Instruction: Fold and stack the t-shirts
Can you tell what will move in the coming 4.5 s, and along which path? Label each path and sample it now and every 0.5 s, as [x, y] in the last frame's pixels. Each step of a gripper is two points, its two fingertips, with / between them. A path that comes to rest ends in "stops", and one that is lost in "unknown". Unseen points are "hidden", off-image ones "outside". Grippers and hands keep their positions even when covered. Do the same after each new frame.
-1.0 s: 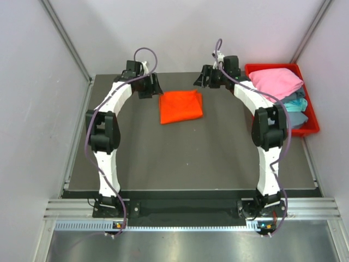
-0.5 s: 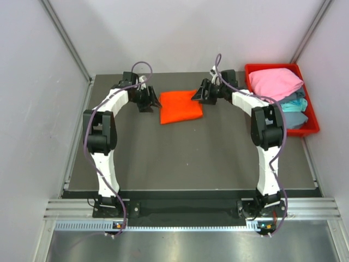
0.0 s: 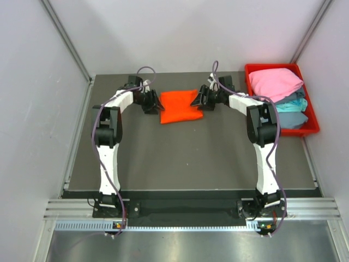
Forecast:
folded orange t-shirt: [181, 106] [181, 106] [159, 105] [130, 107] [117, 109] [108, 109] [103, 110] [100, 110] [98, 110] [97, 110]
robot's left gripper: [158, 113]/[164, 110] [165, 111]/[165, 111] [141, 99]/[141, 99] [111, 108]/[111, 108] [96, 110]/[96, 110] [86, 111]/[86, 111] [81, 112]/[81, 112] [77, 111]/[77, 111] [75, 112]/[75, 112] [79, 98]/[91, 97]
robot's right gripper: [190, 106]/[197, 109] [191, 107]/[199, 110] [205, 94]/[214, 97] [209, 93]/[218, 95] [209, 92]/[218, 95] [210, 92]/[218, 95] [210, 94]/[219, 97] [211, 96]/[220, 98] [211, 95]/[220, 97] [213, 91]/[227, 92]

